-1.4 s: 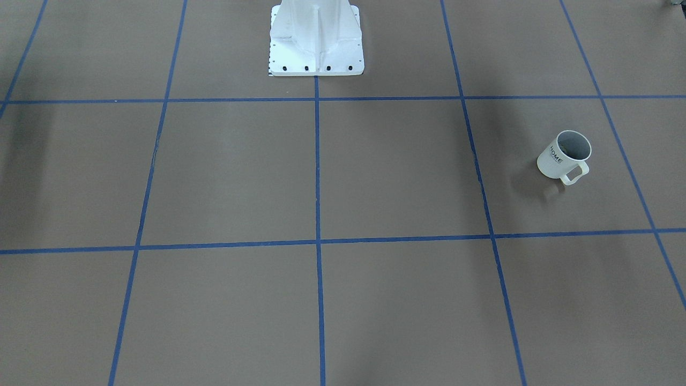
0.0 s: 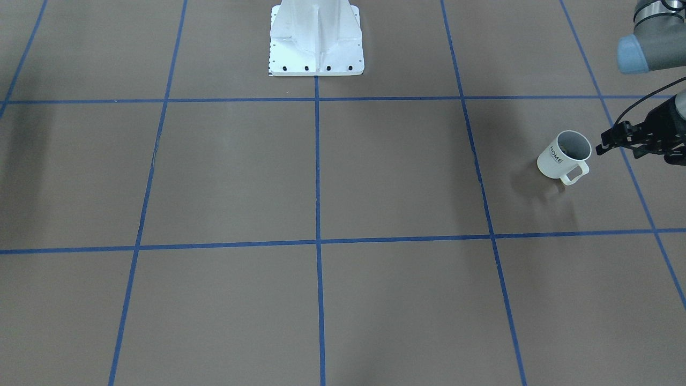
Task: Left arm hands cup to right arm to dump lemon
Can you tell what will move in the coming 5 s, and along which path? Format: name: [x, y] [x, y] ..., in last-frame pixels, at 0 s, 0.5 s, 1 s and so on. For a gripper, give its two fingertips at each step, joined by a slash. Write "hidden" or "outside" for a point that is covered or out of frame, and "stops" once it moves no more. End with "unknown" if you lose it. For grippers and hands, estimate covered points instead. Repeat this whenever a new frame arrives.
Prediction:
white mug: [564, 157] [564, 157] [562, 155] [557, 151] [548, 149] [507, 155] [446, 164] [378, 174] [331, 177] [302, 175] [274, 173]
yellow-green lemon slices: hidden hidden hidden hidden hidden hidden hidden [343, 177] [328, 175] [299, 172] [272, 169]
robot's left gripper: [632, 155]/[597, 152] [609, 153]/[575, 150] [600, 153]/[572, 149] [582, 151]/[580, 151] [572, 142]/[570, 142] [538, 148]/[536, 148] [459, 142]/[458, 142] [393, 157]/[391, 158] [337, 167]/[335, 167] [303, 162]/[302, 162] [290, 152]/[289, 153]
robot's right gripper: outside outside outside outside outside outside [51, 177]/[13, 192] [131, 187]/[91, 207] [208, 173]/[168, 194] [263, 153]/[225, 173] [281, 147]/[241, 163]

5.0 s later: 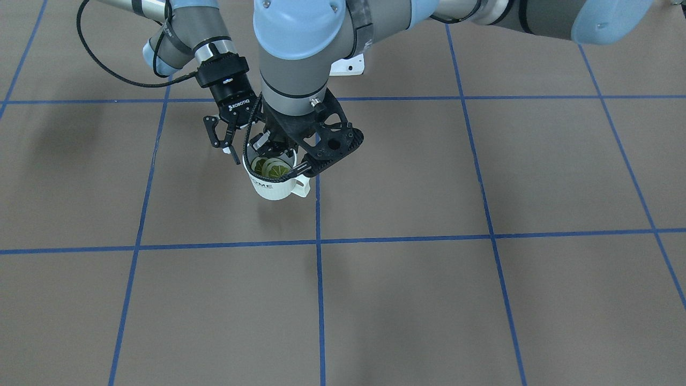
white mug: [274, 174] [271, 169] [268, 164] [264, 159] [264, 157] [264, 155] [261, 152] [260, 151] stops
yellow-green lemon slices: [272, 169] [268, 165] [263, 160] [259, 155] [258, 153] [258, 151] [256, 147] [254, 145] stops
robot's left gripper: [291, 153]/[289, 154] [285, 148]/[283, 149] [280, 142]/[279, 143] [278, 139]/[276, 140] [280, 138]/[278, 139] [278, 136]/[276, 137] [276, 133]/[274, 133] [274, 130]/[272, 131] [272, 128]/[270, 129] [271, 127]/[269, 128] [282, 118]/[255, 132]

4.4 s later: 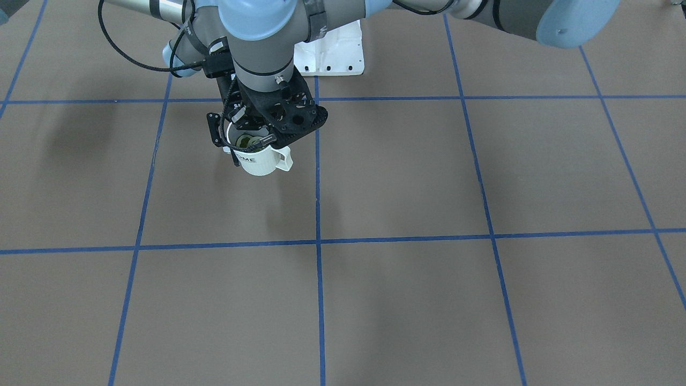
white mug: [257, 149] [256, 148] [250, 148] [183, 151] [116, 153] [51, 155] hidden hidden hidden hidden hidden
yellow-green lemon slices: [250, 144] [250, 144] [245, 145] [178, 149] [111, 153] [46, 157] hidden hidden hidden hidden hidden
robot's left gripper: [271, 127]/[269, 128] [280, 122]/[259, 133] [297, 107]/[248, 127] [334, 120]/[284, 141] [359, 128]/[311, 147] [360, 129]/[313, 149] [360, 130]/[313, 150] stops
robot's right gripper: [280, 154]/[239, 165] [279, 156]/[239, 166] [276, 155]/[237, 165] [241, 161]/[200, 172] [161, 164]/[122, 176] [59, 168]/[20, 179] outside outside outside outside outside

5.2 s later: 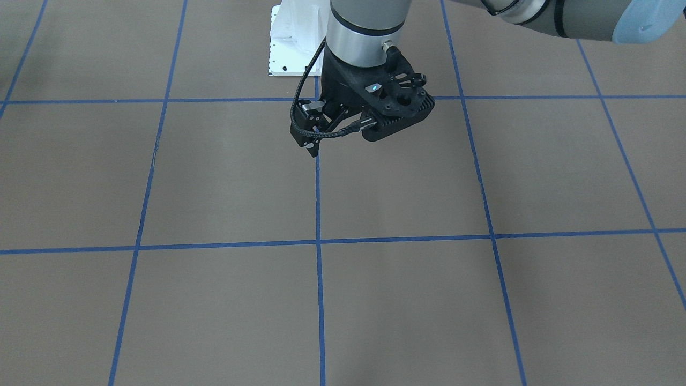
white mug: hidden hidden hidden hidden hidden hidden hidden hidden hidden [36, 251] [139, 240]
robot's left gripper: [361, 133]/[313, 153] [364, 132]/[315, 152] [366, 123]/[316, 144] [366, 117]/[315, 137] [365, 118]/[314, 137] [365, 116]/[313, 136] [365, 116]/[313, 136] [366, 119]/[315, 139] [368, 124]/[317, 144] [370, 134]/[320, 155] [368, 143]/[318, 164]
robot's right gripper: outside outside outside outside outside outside outside outside outside [58, 251]/[40, 258] [170, 249]/[138, 256]

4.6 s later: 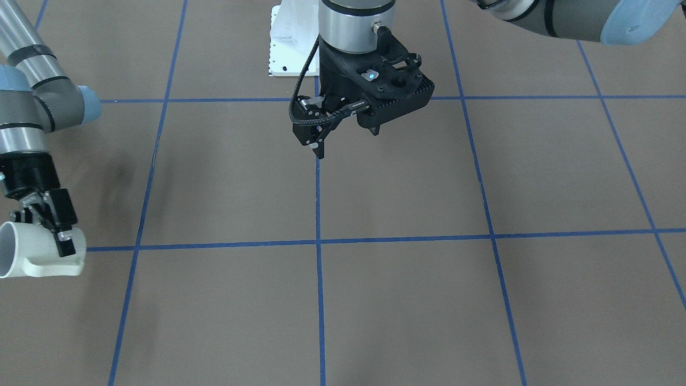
white mug: [36, 251] [153, 238] [218, 212] [276, 183] [287, 176] [296, 169] [294, 169] stops
robot's left gripper: [370, 135]/[320, 156] [367, 144]/[317, 164] [362, 153]/[311, 173] [349, 149]/[299, 167] [340, 145]/[293, 164] [330, 138]/[287, 155] [329, 139]/[286, 154] [323, 140]/[290, 152] [323, 142]/[296, 153] stops
robot's right gripper: [72, 253]/[51, 260] [183, 247]/[150, 253] [258, 219]/[221, 226] [298, 194]/[260, 200] [314, 179]/[276, 185] [314, 176]/[276, 182] stops

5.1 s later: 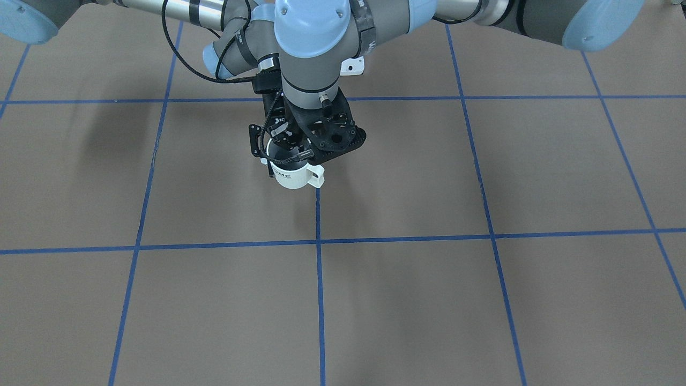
white mug: [293, 164] [293, 164] [294, 163] [297, 164] [305, 170] [314, 176] [393, 173] [459, 170] [504, 170] [544, 169] [562, 160]
robot's left gripper: [317, 144]/[300, 151] [313, 146]/[305, 149] [310, 146]/[309, 147] [311, 148]/[309, 148] [318, 157]/[316, 158] [344, 160]/[343, 160] [422, 157]/[420, 157] [492, 162]/[490, 162] [537, 167]/[536, 166] [583, 159]/[581, 159] [596, 153]/[594, 153]
robot's right gripper: [312, 171]/[274, 177] [312, 171]/[274, 177] [315, 166]/[272, 173] [319, 158]/[277, 166] [315, 155]/[273, 164] [307, 150]/[265, 159] [279, 175]/[236, 185] [205, 201]/[159, 212] [87, 196]/[39, 212] outside outside

